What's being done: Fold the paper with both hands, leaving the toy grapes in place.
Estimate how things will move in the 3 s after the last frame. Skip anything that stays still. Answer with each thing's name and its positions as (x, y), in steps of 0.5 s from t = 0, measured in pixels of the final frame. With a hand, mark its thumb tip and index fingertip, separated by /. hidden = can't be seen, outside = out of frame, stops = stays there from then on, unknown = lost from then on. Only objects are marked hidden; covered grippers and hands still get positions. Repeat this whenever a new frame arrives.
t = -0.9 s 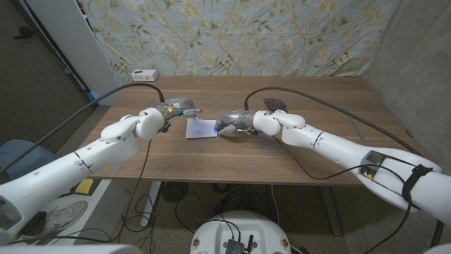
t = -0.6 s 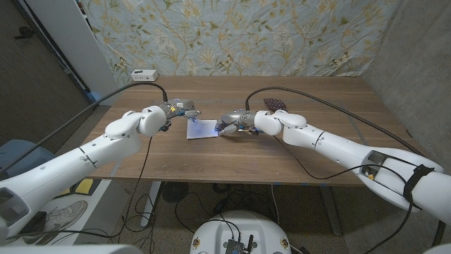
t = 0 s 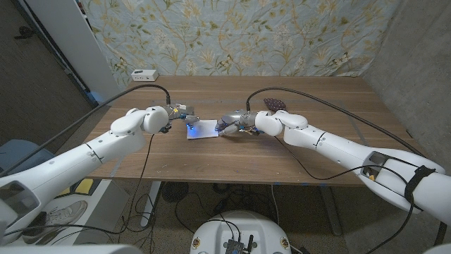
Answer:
left robot hand: (199, 119)/(191, 127) (197, 121)/(191, 129) (197, 121)/(190, 130) (199, 118)/(193, 126) (199, 109)/(197, 116) (198, 103)/(197, 104) (196, 99)/(195, 91)
right robot hand: (218, 134)/(216, 129) (219, 134)/(216, 129) (219, 134)/(216, 129) (218, 128)/(215, 123) (219, 117)/(215, 110) (223, 108)/(220, 100) (229, 100)/(228, 93)

